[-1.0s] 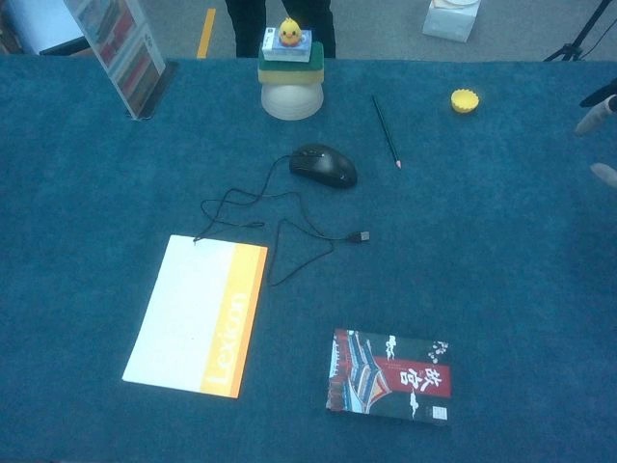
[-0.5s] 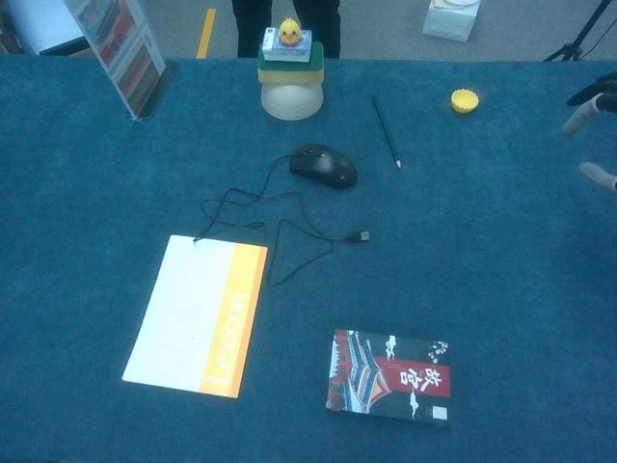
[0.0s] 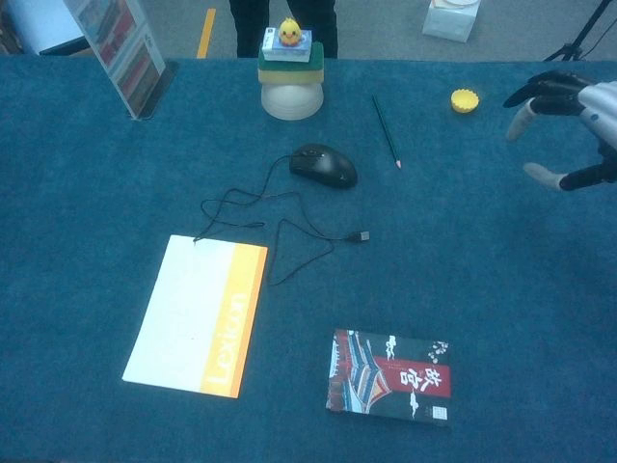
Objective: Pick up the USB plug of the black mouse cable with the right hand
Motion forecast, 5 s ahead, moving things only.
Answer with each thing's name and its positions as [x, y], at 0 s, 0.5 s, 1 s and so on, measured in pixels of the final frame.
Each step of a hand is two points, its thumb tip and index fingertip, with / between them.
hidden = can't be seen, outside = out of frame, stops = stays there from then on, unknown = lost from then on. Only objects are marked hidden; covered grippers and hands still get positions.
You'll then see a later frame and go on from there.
black USB plug: [359, 236] [359, 236] [359, 236] [359, 236] [359, 236] [359, 236] [359, 236] [359, 236] [359, 236] [363, 238] [351, 219]
five-fingered robot hand: [525, 167]/[510, 138] [464, 204]/[445, 182] [416, 217]/[398, 199] [389, 229]/[371, 212] [372, 234]/[354, 220] [367, 239]/[350, 225] [358, 242]/[341, 226] [359, 247]/[341, 231] [358, 248]/[344, 233] [355, 248]/[350, 237] [340, 228]/[340, 218]

